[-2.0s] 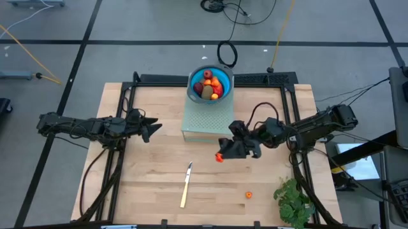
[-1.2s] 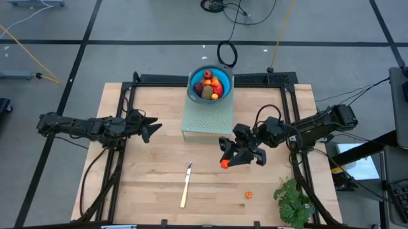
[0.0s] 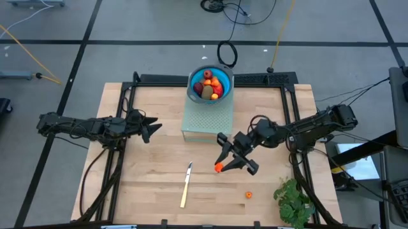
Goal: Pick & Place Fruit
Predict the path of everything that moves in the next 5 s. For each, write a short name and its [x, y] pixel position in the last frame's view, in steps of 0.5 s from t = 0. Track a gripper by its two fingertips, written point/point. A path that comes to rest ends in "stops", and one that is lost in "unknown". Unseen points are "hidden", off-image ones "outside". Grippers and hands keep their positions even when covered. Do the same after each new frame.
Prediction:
red-orange fruit: [219, 167] [216, 166] [210, 152] [207, 127] [212, 101] [219, 87] [220, 88] stops
robot's right gripper: [221, 169]/[216, 164] [217, 168]/[212, 162] [209, 155]/[207, 150] [204, 132]/[204, 128] [211, 102]/[212, 98] [218, 88]/[220, 83] [218, 90]/[220, 85] stops

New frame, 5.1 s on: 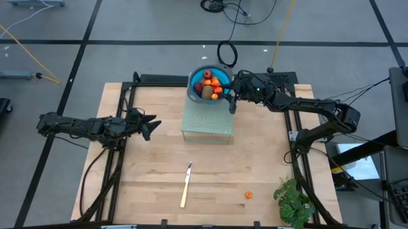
robot's right gripper: [216, 92]/[218, 86] [217, 92]/[219, 84] [225, 111]/[225, 110] [231, 149]/[231, 149] [240, 177]/[240, 177] [252, 200]/[252, 200] [264, 203]/[264, 203] [263, 202]/[258, 197] [255, 206]/[248, 200] [252, 200]/[245, 194] [251, 198]/[244, 191]

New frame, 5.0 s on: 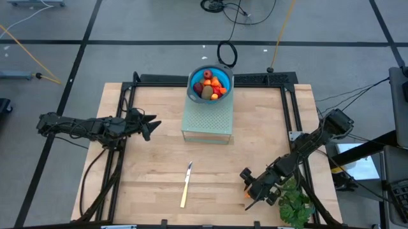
small orange fruit: [248, 194] [248, 194] hidden [244, 181] [232, 158] [228, 138] [226, 121] [226, 122] [226, 120] [228, 102] [231, 84]
robot's right gripper: [251, 198]/[244, 191] [250, 200]/[245, 195] [250, 198]/[246, 195] [246, 191]/[242, 187] [229, 161]/[228, 157] [225, 131]/[224, 127] [225, 120]/[223, 120] [225, 119]/[223, 121] [224, 119]/[223, 119] [224, 105]/[225, 102] [228, 84]/[230, 81]

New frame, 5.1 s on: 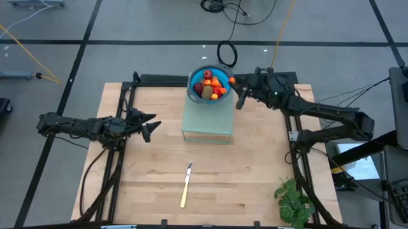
small orange fruit: [232, 80] [223, 74] [221, 81] [220, 86] [220, 90] [220, 91] [222, 88] [224, 86] stops
robot's right gripper: [228, 82]/[230, 78] [220, 77]/[222, 73] [217, 83]/[219, 79] [217, 90]/[218, 87] [217, 93]/[218, 89] [216, 94]/[217, 90] [215, 92]/[217, 85] [216, 90]/[216, 88] [211, 106]/[211, 106] [211, 115]/[211, 115] [224, 120]/[224, 120]

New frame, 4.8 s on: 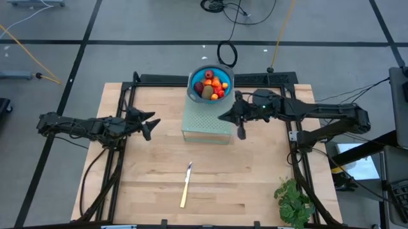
robot's left gripper: [156, 113]/[161, 119] [159, 113]/[162, 119] [170, 115]/[174, 121] [184, 125]/[189, 132] [191, 144]/[197, 152] [194, 172]/[201, 177] [188, 186]/[197, 189] [184, 192]/[194, 193] [182, 191]/[192, 192] [181, 193]/[191, 194] [181, 194]/[189, 195]
robot's right gripper: [218, 118]/[218, 118] [237, 122]/[237, 122] [259, 124]/[259, 124] [271, 126]/[271, 126] [272, 131]/[272, 131] [271, 131]/[271, 131] [263, 138]/[263, 138] stops

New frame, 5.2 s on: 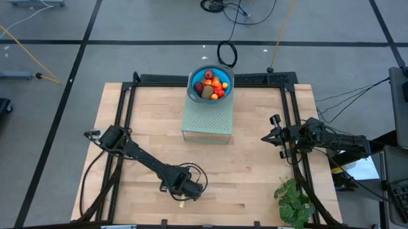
knife with cream handle: [186, 184] [185, 184] [192, 183] [208, 187] [229, 186] [229, 183] [223, 179] [214, 160] [208, 137] [205, 119] [206, 109]
robot's left gripper: [182, 193]/[187, 194] [184, 193]/[186, 193] [187, 190]/[189, 191] [203, 195]/[205, 196] [226, 196]/[227, 197] [228, 192]/[229, 193] [219, 192]/[220, 193] [207, 166]/[208, 167] [197, 140]/[198, 142] [194, 125]/[195, 127] [194, 112]/[194, 114]

